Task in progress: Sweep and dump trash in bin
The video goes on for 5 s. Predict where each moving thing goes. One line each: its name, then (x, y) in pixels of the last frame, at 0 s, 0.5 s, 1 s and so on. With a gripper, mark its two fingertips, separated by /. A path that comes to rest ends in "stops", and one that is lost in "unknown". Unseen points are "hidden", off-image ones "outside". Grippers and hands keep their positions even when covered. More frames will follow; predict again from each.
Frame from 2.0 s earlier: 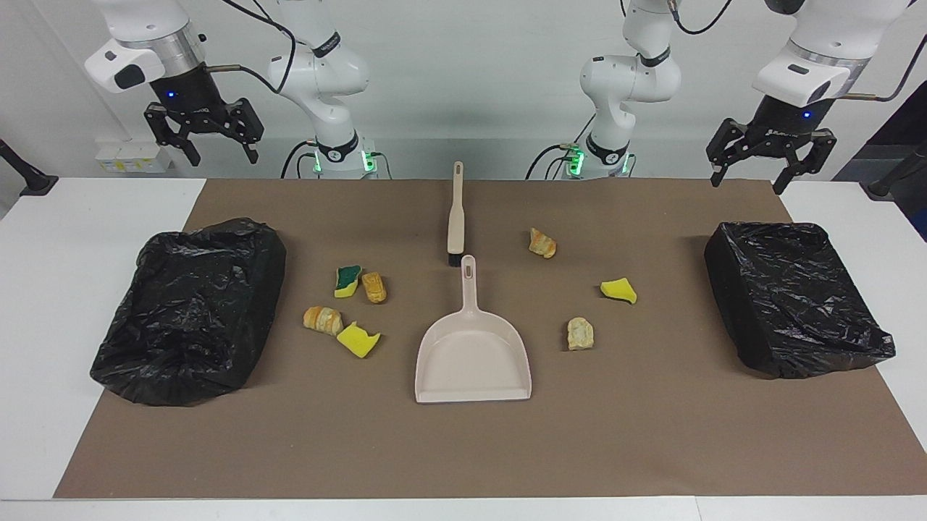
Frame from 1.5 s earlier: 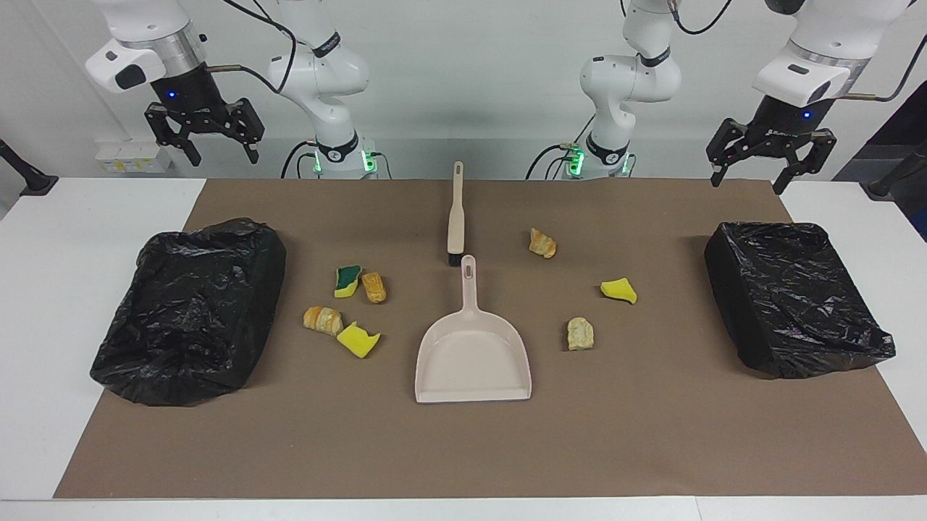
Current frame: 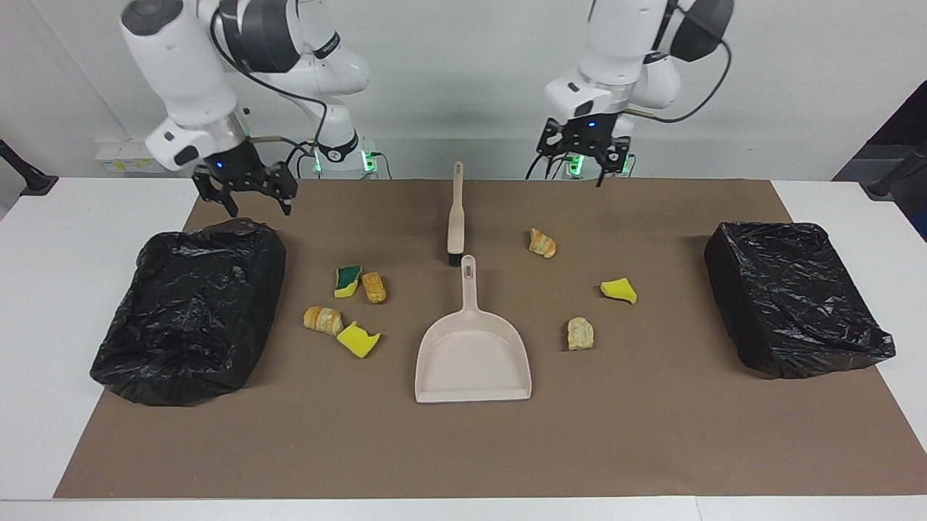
beige dustpan: (472, 347) (472, 347) (472, 347) (472, 347) (477, 348) (470, 337) (444, 313) (408, 273) (406, 268) (437, 275) (462, 285)
beige hand brush: (456, 217) (456, 217) (456, 217) hidden hidden hidden (458, 214) (462, 216) (498, 228) (561, 251) (626, 270)
robot's left gripper: (551, 172)/(597, 184) (493, 171)/(532, 180) (457, 181)/(492, 189) (449, 182)/(482, 189) (446, 185)/(478, 193) (448, 188)/(476, 194) (454, 192)/(471, 196) (464, 195)/(473, 196) (494, 198)/(504, 199) (555, 217)/(566, 217) (617, 237)/(628, 236)
robot's right gripper: (238, 215)/(287, 214) (345, 281)/(389, 283) (418, 290)/(460, 291) (449, 286)/(490, 285) (456, 289)/(480, 288) (446, 293)/(459, 288) (382, 267)/(393, 257) (338, 241)/(346, 229) (338, 247)/(344, 234) (376, 253)/(381, 242) (408, 269)/(412, 258)

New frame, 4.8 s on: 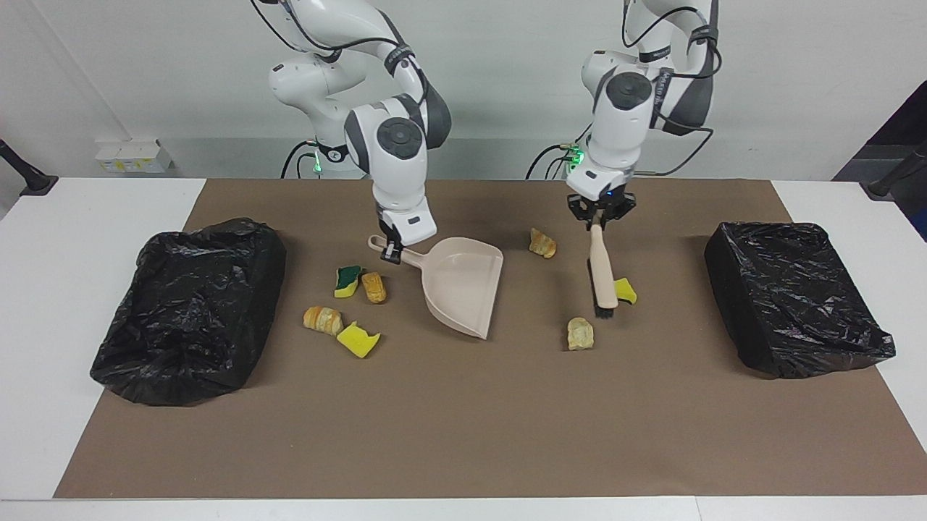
beige hand brush: (600, 265) (659, 277) (675, 278) (654, 262) (610, 264) (572, 262) (559, 238) (543, 212) (540, 222) (548, 246) (545, 261)
croissant piece: (542, 243) (542, 243) (542, 243) (542, 243) (542, 243) (542, 243) (542, 243) (542, 243) (546, 256) (554, 278) (539, 293)
yellow sponge piece: (618, 291) (618, 291) (618, 291) (618, 291) (590, 297) (562, 300) (552, 297) (552, 297) (552, 297) (549, 301) (531, 313)
robot's left gripper: (590, 229)/(601, 229) (645, 241)/(656, 240) (657, 243)/(668, 242) (634, 234)/(643, 231) (581, 234)/(589, 231) (547, 236)/(557, 234) (541, 209)/(550, 206) (514, 189)/(521, 183) (499, 205)/(504, 198) (523, 237)/(529, 231) (522, 237)/(531, 234)
robot's right gripper: (397, 263)/(401, 252) (412, 274)/(417, 263) stops

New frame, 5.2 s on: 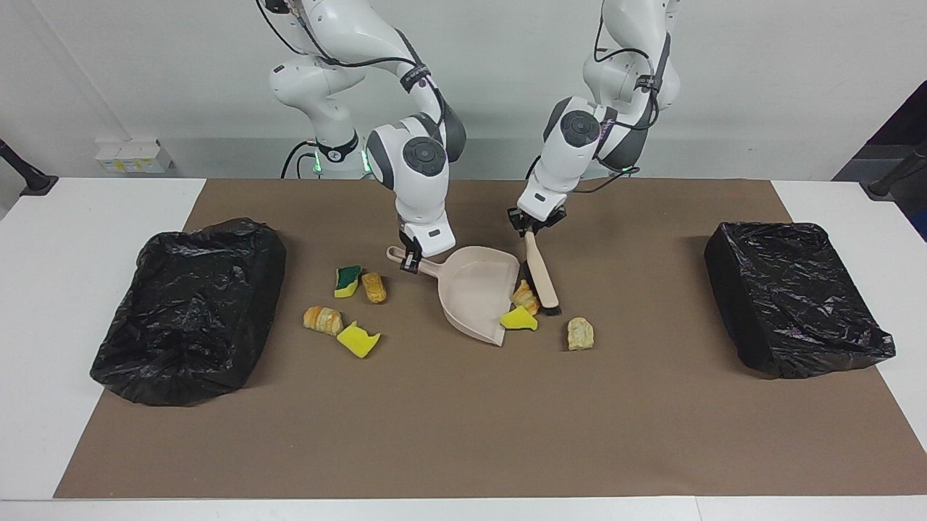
beige dustpan: (471, 289) (471, 289) (471, 289) (471, 289) (471, 289) (471, 289) (471, 289) (471, 289) (469, 289) (467, 288) (449, 284)
beige hand brush: (539, 265) (519, 261) (515, 253) (552, 266) (619, 303) (618, 326) (575, 317) (520, 293) (512, 288) (527, 291) (532, 283)
croissant piece: (524, 297) (494, 286) (482, 278) (481, 276) (481, 276) (481, 276) (480, 275) (478, 273) (476, 272) (474, 272) (458, 269)
yellow sponge piece: (519, 318) (510, 321) (510, 321) (510, 321) (510, 321) (510, 321) (499, 319) (476, 313) (467, 310) (465, 309) (444, 306)
pale bread chunk: (579, 334) (579, 334) (579, 334) (579, 334) (579, 334) (579, 334) (553, 321) (500, 297) (489, 292) (491, 295) (473, 294)
robot's left gripper: (521, 235)/(530, 234) (520, 229)/(529, 232) (518, 215)/(527, 219) (555, 226)/(565, 230) (619, 265)/(630, 268) (621, 295)/(632, 297) (573, 280)/(583, 284) (517, 253)/(527, 257) (512, 251)/(522, 254) (524, 255)/(534, 257) (532, 255)/(542, 255)
robot's right gripper: (413, 272)/(417, 262) (413, 272)/(417, 262) (412, 272)/(417, 261) (412, 272)/(417, 261) (412, 272)/(417, 261) (412, 272)/(417, 261) (412, 272)/(417, 261) (413, 272)/(417, 261) (411, 270)/(415, 259) (410, 269)/(414, 259) (395, 263)/(400, 252)

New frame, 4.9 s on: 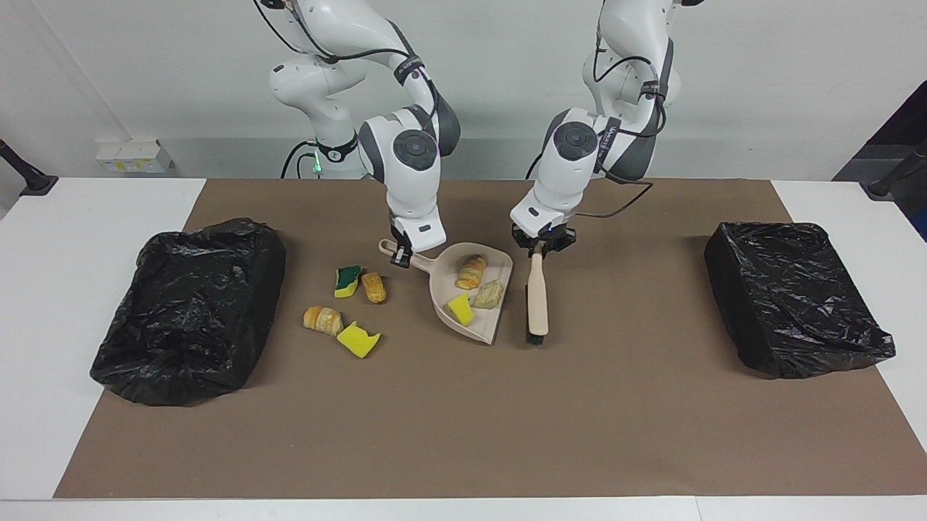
beige dustpan: (462, 287) (418, 278) (326, 262) (219, 253) (154, 247) (143, 245) (132, 253) (194, 266) (309, 288) (424, 313) (485, 333)
beige hand brush: (536, 291) (522, 263) (492, 212) (482, 202) (477, 199) (477, 200) (477, 200) (477, 200) (477, 200) (477, 200) hidden
croissant piece: (471, 271) (429, 264) (344, 246) (243, 238) (187, 233) (200, 236) (220, 247) hidden hidden (226, 250) (226, 250)
yellow sponge piece: (459, 308) (409, 301) (306, 284) (201, 274) (160, 269) (201, 275) (212, 282) hidden hidden (213, 282) (213, 282)
pale bread chunk: (487, 295) (442, 290) (349, 275) (246, 264) (206, 263) (236, 272) (236, 272) hidden hidden (236, 272) (236, 272)
robot's left gripper: (530, 256)/(540, 257) (514, 234)/(524, 233) (479, 184)/(489, 184) (467, 170)/(476, 170) (466, 176)/(474, 175) (464, 181)/(484, 179) (485, 196)/(523, 197) (560, 202)/(605, 209) (674, 178)/(729, 187) (731, 172)/(788, 183) (738, 170)/(795, 180)
robot's right gripper: (404, 266)/(409, 256) (353, 250)/(361, 239) (255, 219)/(267, 209) (124, 210)/(138, 201) (59, 203)/(70, 192) (61, 216)/(67, 203) (46, 215)/(55, 202) (101, 198)/(115, 189) (252, 223)/(268, 219) (417, 252)/(431, 251) (485, 274)/(499, 273)

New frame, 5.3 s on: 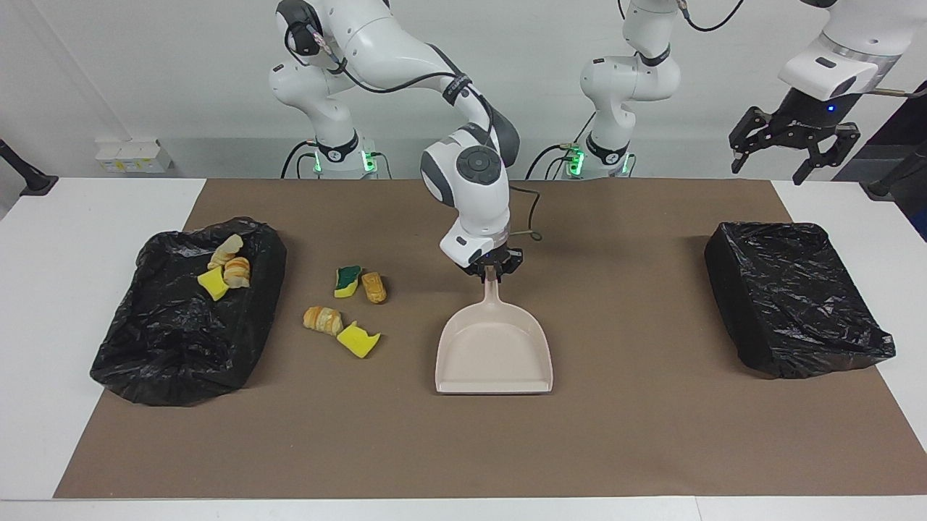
beige hand brush: hidden hidden (477, 200) (477, 200) (477, 200) (477, 200) (479, 200) (457, 198) (390, 220) (315, 265) (301, 300)
robot's left gripper: (738, 170)/(795, 180) (738, 170)/(795, 180) (738, 170)/(796, 180) (738, 170)/(795, 180) (738, 170)/(795, 180) (737, 170)/(794, 180) (736, 171)/(793, 181) (736, 172)/(794, 182) (735, 172)/(793, 183) (715, 180)/(772, 189) (606, 223)/(659, 232)
robot's right gripper: (484, 281)/(498, 281) (478, 278)/(508, 276) (454, 232)/(495, 229) (460, 190)/(495, 185) (456, 178)/(489, 175) (460, 177)/(486, 174) (469, 176)/(478, 175) (457, 167)/(467, 167) (388, 181)/(399, 181) (300, 225)/(312, 225) (283, 260)/(295, 258)

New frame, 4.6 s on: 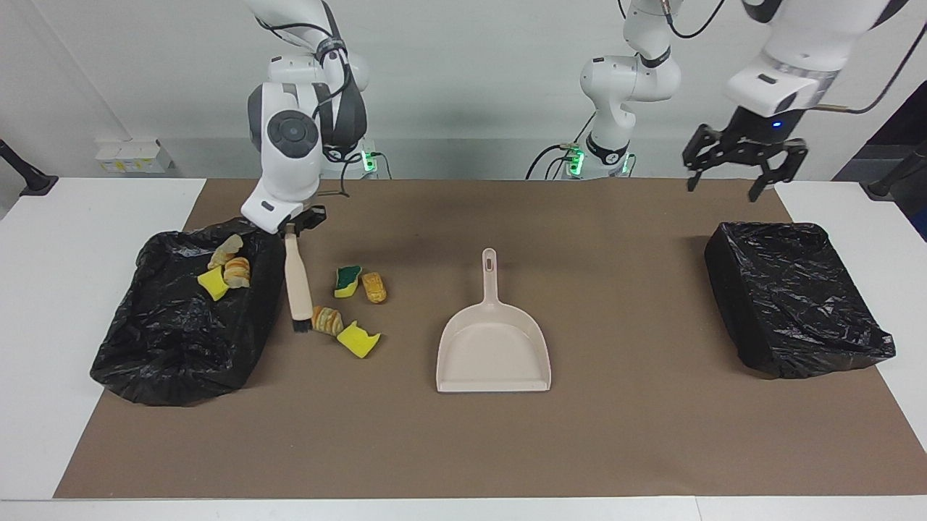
beige dustpan: (492, 339) (492, 339) (492, 339) (492, 339) (492, 339) (488, 339) (489, 343) (502, 340) (511, 333) (507, 320) (504, 308)
beige hand brush: (297, 278) (304, 303) (335, 299) (338, 287) (324, 278) (338, 278) (359, 270) (349, 262) (336, 259) (351, 261) (377, 263)
green and yellow sponge piece: (348, 281) (348, 281) (348, 281) (348, 281) (348, 281) (354, 279) (371, 276) (375, 276) (371, 276) (376, 276) (397, 277)
small orange bread piece: (374, 287) (374, 287) (374, 287) (375, 285) (377, 284) (379, 284) (393, 283) (401, 282) (401, 282) (401, 282) (417, 285)
striped bread roll: (323, 320) (328, 319) (351, 314) (367, 309) (369, 307) (371, 307) (384, 308) (391, 308) (391, 308) (391, 308) (405, 310)
yellow sponge piece: (358, 340) (360, 340) (377, 340) (387, 340) stops
robot's left gripper: (695, 188)/(752, 197) (578, 238)/(629, 246) (498, 271)/(541, 276) (481, 281)/(522, 286) (468, 283)/(508, 288) (477, 288)/(501, 291) (486, 291)/(500, 292) (519, 285)/(533, 290) (546, 284)/(557, 292) stops
robot's right gripper: (284, 235)/(296, 234) (287, 264)/(299, 262) (320, 263)/(331, 261) (329, 239)/(340, 237) (306, 233)/(317, 232) (324, 238)/(335, 236) (364, 233)/(375, 233) (342, 217)/(353, 217) (330, 216)/(341, 216) (345, 223)/(355, 223) (366, 224)/(376, 223)

